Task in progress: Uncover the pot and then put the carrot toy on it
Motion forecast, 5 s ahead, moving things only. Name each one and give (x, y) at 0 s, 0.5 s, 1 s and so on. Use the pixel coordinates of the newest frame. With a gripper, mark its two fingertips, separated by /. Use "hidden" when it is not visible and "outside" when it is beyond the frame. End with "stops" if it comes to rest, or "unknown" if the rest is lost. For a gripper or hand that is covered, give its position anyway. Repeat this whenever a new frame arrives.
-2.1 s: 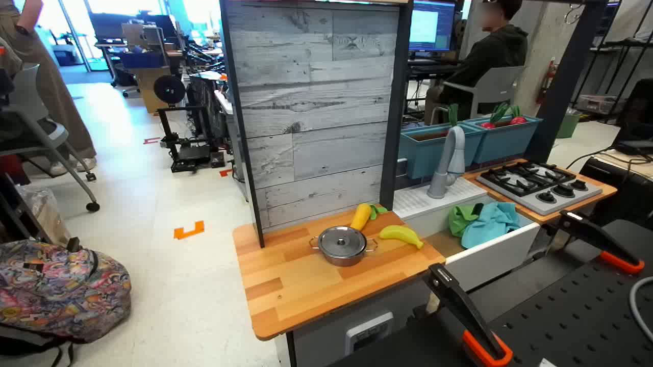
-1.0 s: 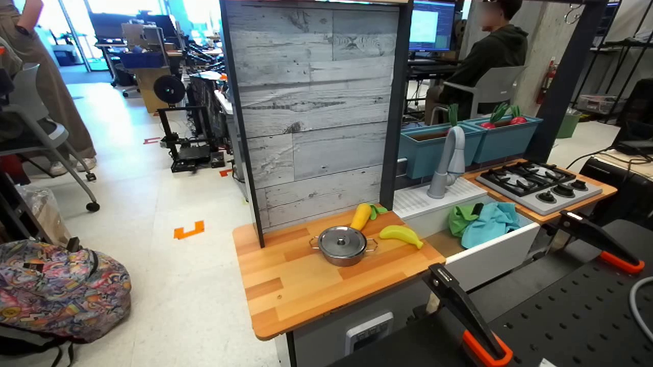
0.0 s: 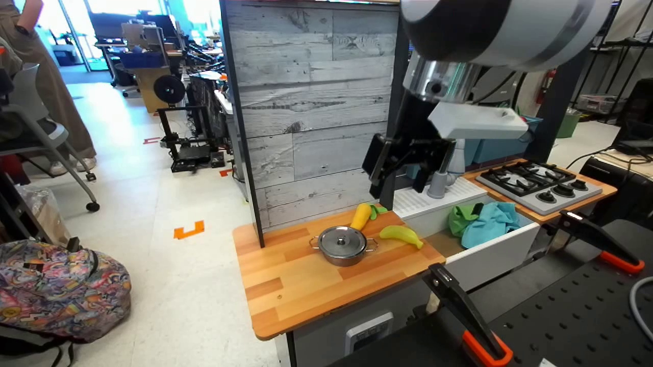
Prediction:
round metal lid: (342, 242) (342, 242) (342, 242) (342, 242) (342, 242) (342, 242) (343, 242) (342, 241) (329, 248) (313, 261) (310, 272)
gripper: (415, 191)/(376, 197) (393, 215)/(358, 219) (380, 229)/(346, 236) (368, 234)/(333, 244) (365, 232)/(332, 244) (363, 230)/(331, 242) (351, 237)/(343, 240) (345, 236)/(344, 237) (331, 243)/(331, 244) (316, 257)/(315, 257) (313, 268)/(312, 269)

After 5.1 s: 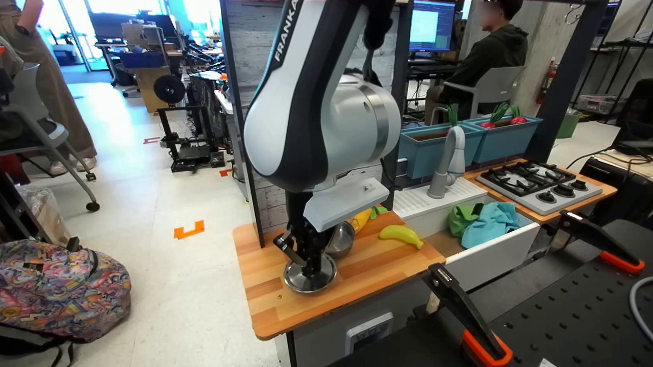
round metal lid: (309, 273) (312, 281) (315, 287) (316, 283) stops
gripper: (312, 269)/(312, 269) (315, 275)/(314, 275) (318, 284)/(318, 284) (323, 277)/(311, 285) (334, 264)/(299, 287) (339, 243)/(304, 265) (378, 200)/(348, 220) (425, 184)/(406, 208) (423, 197)/(403, 222) (410, 208)/(379, 221) (394, 198)/(359, 199)

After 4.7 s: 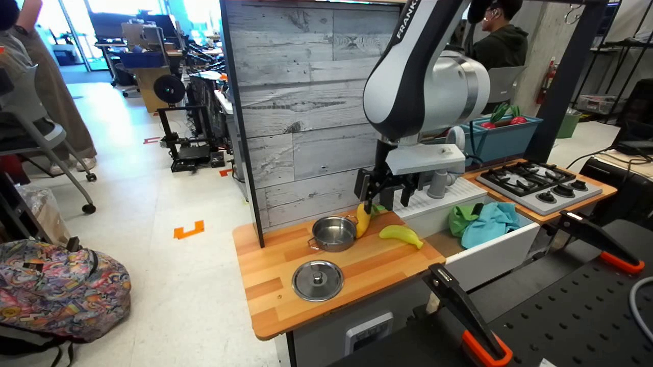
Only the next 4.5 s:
orange carrot toy: (365, 218) (365, 218) (365, 218) (367, 218) (371, 218) (360, 218) (350, 218) (343, 220) (343, 225) (344, 230)
gripper: (402, 204)/(369, 212) (391, 196)/(357, 195) (396, 205)/(362, 203) (392, 212)/(359, 211) (377, 215)/(368, 215) (369, 214)/(369, 214) (349, 211)/(349, 211) (338, 214)/(338, 214) (344, 226)/(340, 227) (359, 229)/(330, 233)

